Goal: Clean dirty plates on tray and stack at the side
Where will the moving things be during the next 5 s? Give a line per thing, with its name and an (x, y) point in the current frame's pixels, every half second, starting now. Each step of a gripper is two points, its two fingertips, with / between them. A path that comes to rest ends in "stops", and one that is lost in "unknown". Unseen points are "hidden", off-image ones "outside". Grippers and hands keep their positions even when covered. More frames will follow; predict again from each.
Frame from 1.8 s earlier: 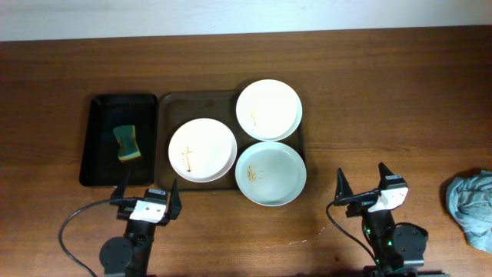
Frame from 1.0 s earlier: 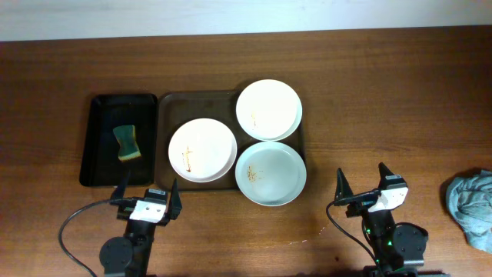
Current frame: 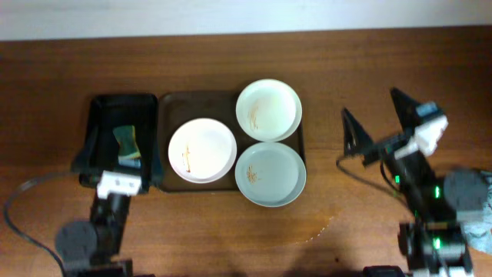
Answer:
pale pink plate: (203, 150) (203, 150) (203, 150) (198, 150) (195, 149) (203, 138) (200, 146) (197, 138) (192, 145) (190, 142) (198, 141)
green and yellow sponge: (127, 143) (127, 143) (127, 143) (127, 143) (127, 143) (169, 122) (190, 142) (191, 140) (177, 144) (176, 137) (142, 114)
robot's left gripper: (99, 133)/(154, 143) (137, 78)/(169, 85) (74, 93)/(113, 83) (97, 111)/(119, 104) (124, 146)/(134, 142) (162, 119)/(162, 119) (200, 130)/(200, 130) (191, 137)/(191, 137) (194, 130)/(194, 130) (194, 144)/(194, 144) (149, 110)/(149, 110)
robot's right gripper: (344, 113)/(390, 93) (285, 68)/(316, 57) (214, 132)/(233, 128) (228, 144)/(228, 144) (226, 143)/(226, 143) (234, 136)/(234, 136) (233, 135)/(233, 135) (228, 137)/(228, 137) (220, 140)/(220, 140) stops

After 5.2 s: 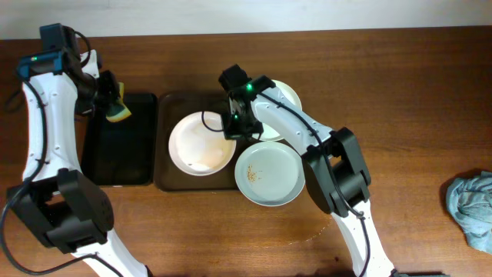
pale pink plate: (202, 143) (206, 130) (210, 116) (202, 120) (201, 118) (201, 126) (197, 132) (197, 132) (233, 129) (293, 124) (352, 118)
green and yellow sponge: (117, 103) (127, 106) (138, 108) (174, 115) (186, 125) (186, 126) (174, 140) (145, 143) (134, 144) stops
robot's left gripper: (117, 101)/(117, 101) (126, 143)/(126, 143) (132, 144)/(132, 144) (184, 121)/(184, 121) (192, 133)/(192, 133) (185, 118)/(185, 118) (171, 120)/(171, 120) (119, 121)/(119, 121) (131, 141)/(131, 141) stops
robot's right gripper: (231, 139)/(232, 139) (237, 85)/(237, 84) (228, 102)/(228, 102) (230, 117)/(230, 117) (235, 115)/(235, 115) (230, 132)/(230, 132) (227, 135)/(227, 135) (225, 134)/(227, 134) (238, 79)/(238, 79) (263, 73)/(263, 73) (396, 124)/(396, 125)

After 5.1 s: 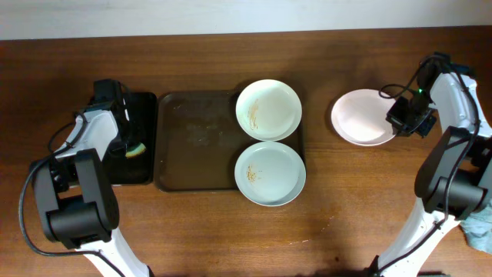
light blue plate: (271, 173) (265, 173) (253, 170) (219, 161) (204, 151) (209, 144) (209, 141) (205, 147) (194, 156) (197, 140) (198, 141)
green and yellow sponge: (134, 144) (134, 144) (134, 144) (134, 144) (156, 140) (195, 135) (197, 137) (208, 144) (172, 154) (191, 123) (194, 116)
small black tray: (118, 138) (118, 138) (118, 138) (118, 138) (118, 138) (118, 138) (118, 138) (113, 142) (87, 160) stops
robot's left gripper: (131, 140)/(131, 140) (131, 140)/(131, 140) (131, 141)/(131, 141) (131, 141)/(131, 141) (131, 134)/(131, 134) (195, 141)/(195, 141) (182, 139)/(182, 139) (212, 141)/(212, 141) (173, 155)/(173, 155) (187, 118)/(187, 118) (193, 116)/(193, 116)
robot's right gripper: (395, 132)/(395, 132) (306, 134)/(329, 140) (291, 175)/(291, 175) (229, 152)/(240, 152) (242, 145)/(242, 145) (241, 145)/(241, 145) (237, 145)/(237, 145) (232, 147)/(232, 147) (226, 153)/(226, 153) (229, 146)/(229, 146) (230, 148)/(230, 148)

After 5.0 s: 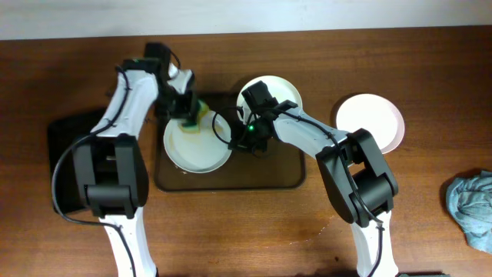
light blue plate: (198, 141) (212, 135) (221, 125) (235, 97) (246, 78) (386, 109) (368, 122) stops
cream white plate: (269, 106) (269, 106) (269, 106) (269, 106) (269, 106) (269, 106) (266, 113) (250, 127) (224, 137) (228, 129) (226, 130)
green and yellow sponge: (194, 116) (140, 136) (135, 134) (135, 139) (126, 109) (128, 105) (128, 104) (134, 103) (148, 99) (208, 127) (223, 128)
small black tray: (87, 160) (90, 153) (105, 138) (108, 147) stops
robot's left gripper: (193, 116)/(193, 116) (115, 145)/(115, 145) (138, 132)/(138, 132) (140, 139)/(140, 139) (126, 106)/(126, 106) (128, 102)/(128, 102) (128, 102)/(128, 102) (127, 102)/(127, 102) (129, 103)/(129, 103) (224, 129)/(224, 129) (209, 126)/(209, 126)
robot's right gripper: (230, 148)/(230, 148) (245, 126)/(245, 126) (251, 111)/(251, 111) (245, 87)/(246, 87) (270, 73)/(270, 73) (414, 115)/(418, 117) (262, 108)/(282, 111) (199, 155)/(218, 148) (254, 140)/(256, 141) (260, 122)/(260, 122) (253, 128)/(253, 128)

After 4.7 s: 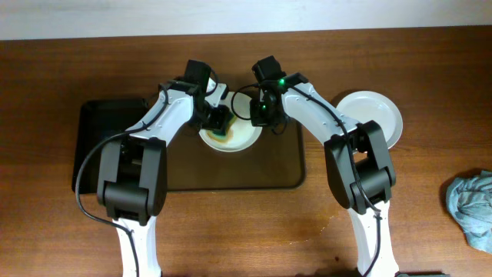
cream white plate: (231, 122) (223, 135) (216, 134) (216, 131) (226, 123) (250, 107) (298, 99) (354, 103) (366, 121) stops
green and yellow sponge: (221, 127) (224, 129) (204, 136) (208, 128) (203, 118) (187, 106) (179, 102) (165, 102) (121, 112) (112, 143) (112, 143)
robot's left gripper: (224, 123)/(224, 123) (226, 127)/(226, 127) (206, 134)/(206, 134) (192, 126)/(192, 126) (193, 127)/(193, 127) (178, 87)/(178, 87) (178, 100)/(178, 100) (177, 101)/(177, 101) (107, 117)/(107, 117) (105, 23)/(152, 19) (128, 32)/(175, 32)
robot's right gripper: (260, 121)/(260, 121) (252, 129)/(253, 129) (248, 133)/(248, 133) (246, 133)/(247, 133) (246, 133)/(246, 133) (259, 133)/(259, 133) (293, 85)/(293, 85) (412, 112)/(412, 112) (350, 108)/(374, 121) (382, 54)/(425, 69) (399, 50)/(453, 55)

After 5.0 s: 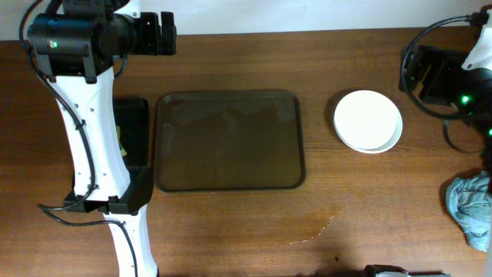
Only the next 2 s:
robot's left gripper: (128, 32)/(175, 32) (129, 32)/(175, 32) (129, 32)/(175, 32) (90, 53)/(145, 61) (105, 171)/(151, 170)
robot's right gripper: (399, 50)/(453, 55) (356, 158)/(398, 155) (348, 167)/(387, 164) stops

